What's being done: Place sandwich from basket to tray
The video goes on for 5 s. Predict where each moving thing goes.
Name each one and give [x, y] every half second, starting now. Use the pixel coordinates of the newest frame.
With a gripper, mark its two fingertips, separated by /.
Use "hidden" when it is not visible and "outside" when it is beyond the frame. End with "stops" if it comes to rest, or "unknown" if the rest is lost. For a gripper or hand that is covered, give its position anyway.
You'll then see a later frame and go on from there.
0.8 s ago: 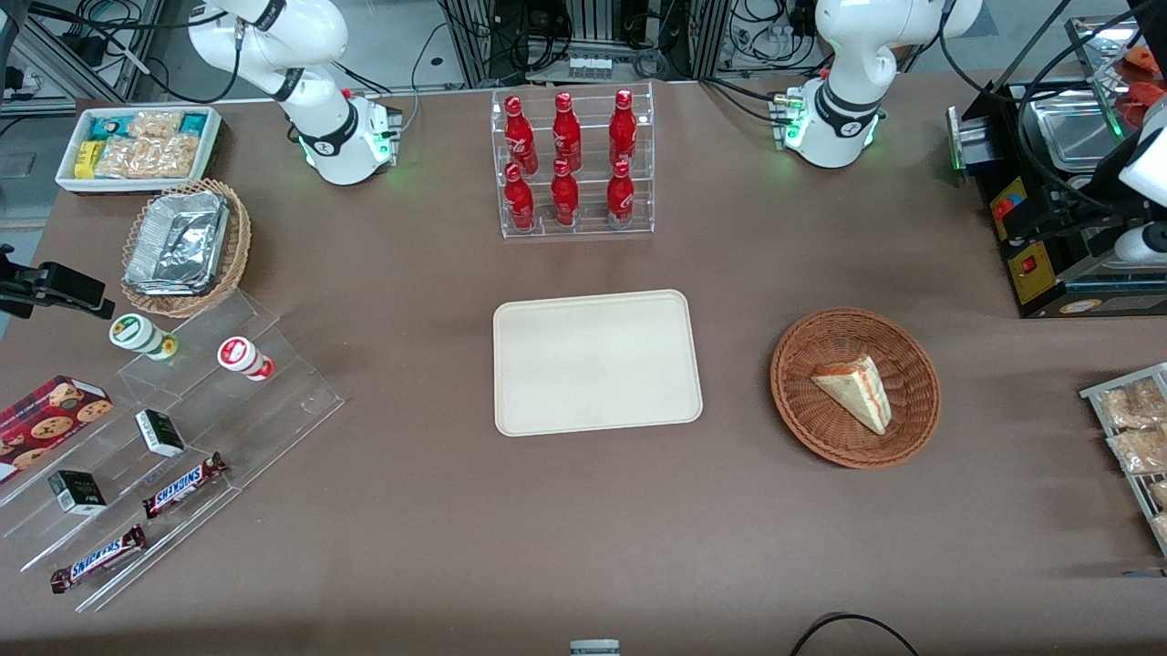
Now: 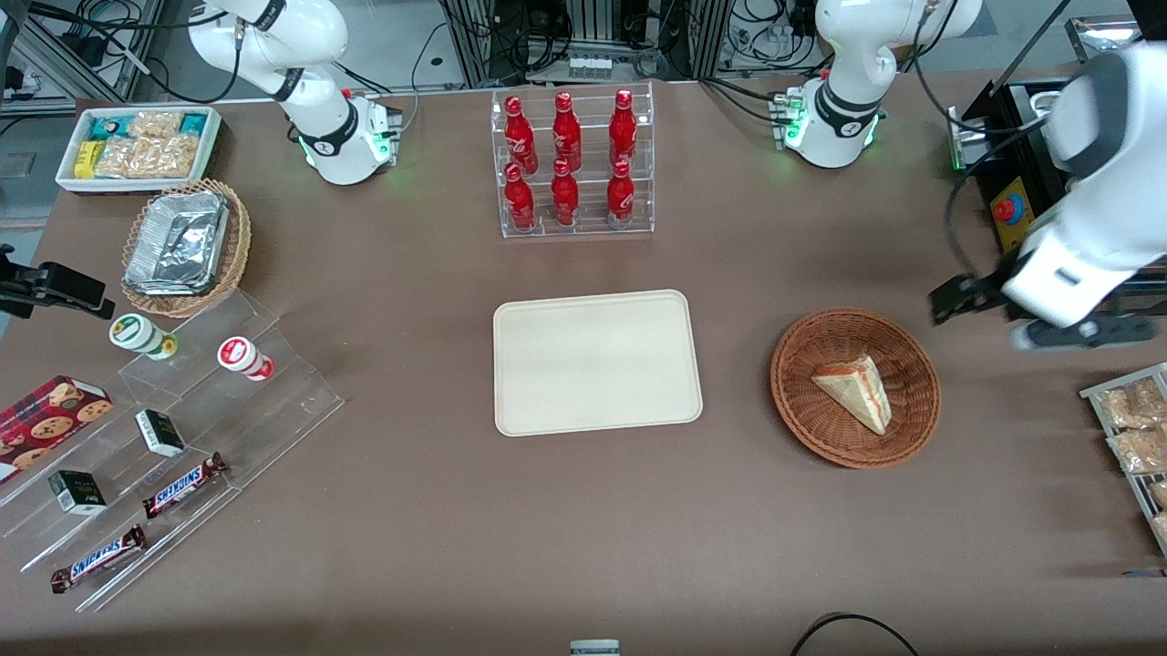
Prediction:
triangular sandwich: [855, 390] [855, 390] [855, 390] [855, 390] [861, 388] [796, 383] [715, 376] [635, 361] [588, 352] stops
gripper: [938, 317]/[1005, 312] [876, 364]/[919, 336] [856, 382]/[891, 352] [840, 397]/[871, 369] [855, 383]/[868, 372] [841, 357]/[850, 352] [685, 347]/[694, 344] [603, 341]/[612, 340] [584, 334]/[593, 334] [583, 336]/[591, 336] [569, 344]/[612, 342]

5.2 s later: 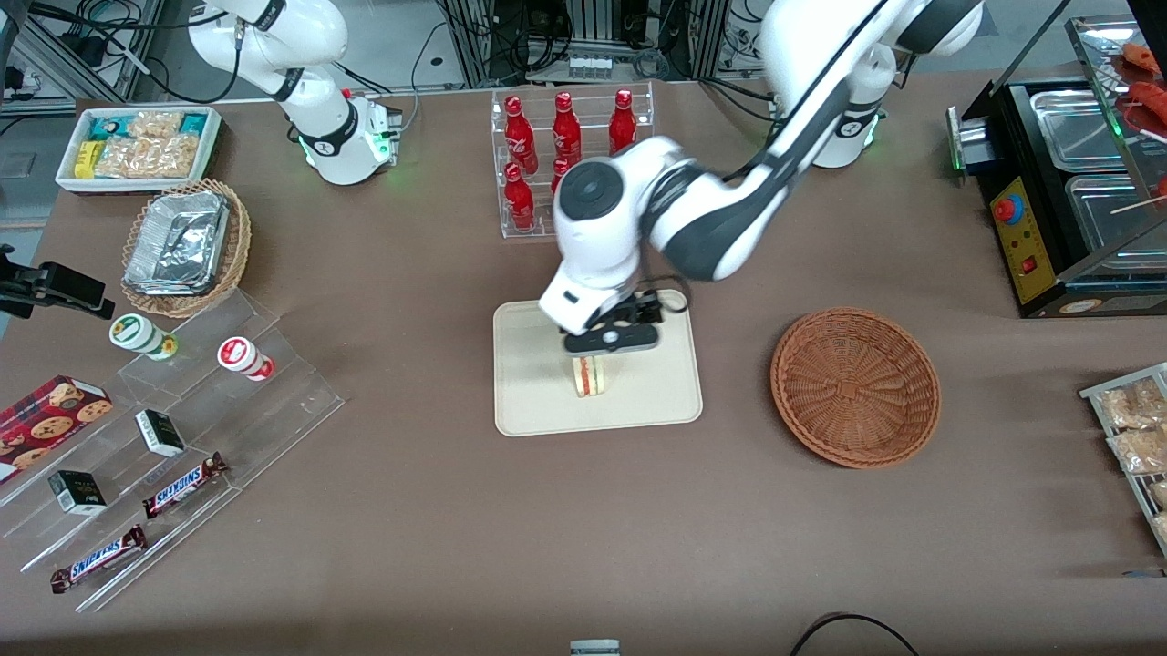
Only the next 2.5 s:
gripper: [585, 338]/[641, 331] [719, 328]/[784, 308] [824, 301]/[894, 281] [930, 259]/[1005, 248] [980, 255]/[1055, 247] [997, 257]/[1072, 246]

